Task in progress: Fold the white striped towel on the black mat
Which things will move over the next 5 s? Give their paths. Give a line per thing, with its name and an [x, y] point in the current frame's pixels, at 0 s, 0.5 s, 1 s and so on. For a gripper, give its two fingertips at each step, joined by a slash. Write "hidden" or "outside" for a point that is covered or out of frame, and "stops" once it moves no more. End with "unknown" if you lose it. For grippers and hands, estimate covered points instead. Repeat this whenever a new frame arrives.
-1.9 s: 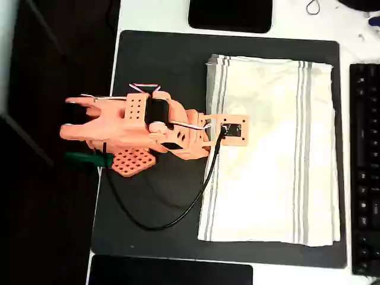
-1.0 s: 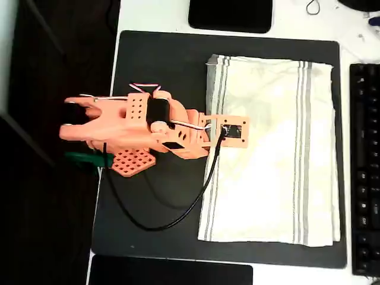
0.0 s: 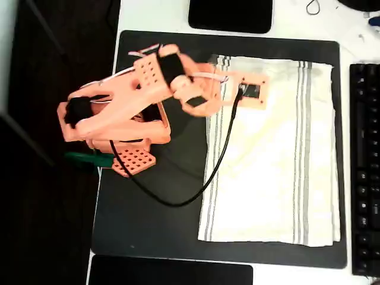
white striped towel: [270, 151] [270, 151] [270, 151] [270, 151] [270, 152] [270, 155] [272, 164] [275, 177] [276, 183] stops
gripper: [197, 105]/[197, 104] [220, 75]/[220, 74] [232, 65]/[232, 63] [244, 75]/[246, 62] [244, 77]/[245, 76] [245, 74]/[245, 72] [252, 114]/[253, 112] [243, 186]/[243, 184] [236, 221]/[237, 219] [223, 204]/[234, 189] [236, 171]/[254, 171]

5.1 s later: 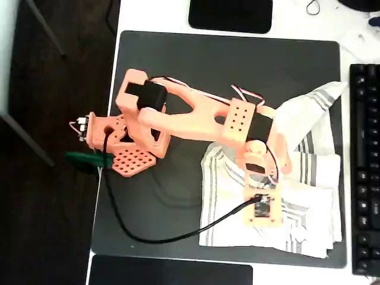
white striped towel: [277, 185] [277, 185] [276, 192] [273, 199] [272, 201] [272, 201] [272, 201] [274, 207] [276, 216] stops
gripper: [238, 172]/[255, 174] [230, 174]/[231, 174] [212, 199]/[213, 199] [178, 234]/[194, 232] [188, 241]/[210, 231] [247, 199]/[247, 174] [266, 190]/[262, 174] [280, 191]/[280, 191] [274, 241]/[277, 225] [250, 201]/[254, 177] [251, 195]/[252, 187]

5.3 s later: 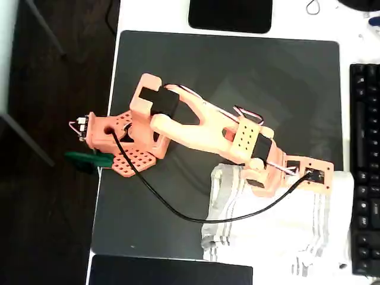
white striped towel: [278, 219] [283, 163] [277, 145] stops
gripper: [254, 188]/[255, 186] [267, 127]/[267, 125] [253, 119]/[253, 106] [205, 133]/[208, 122] [186, 137]/[187, 137] [203, 149]/[203, 149] [191, 152]/[191, 152] [187, 152]/[187, 152] stops

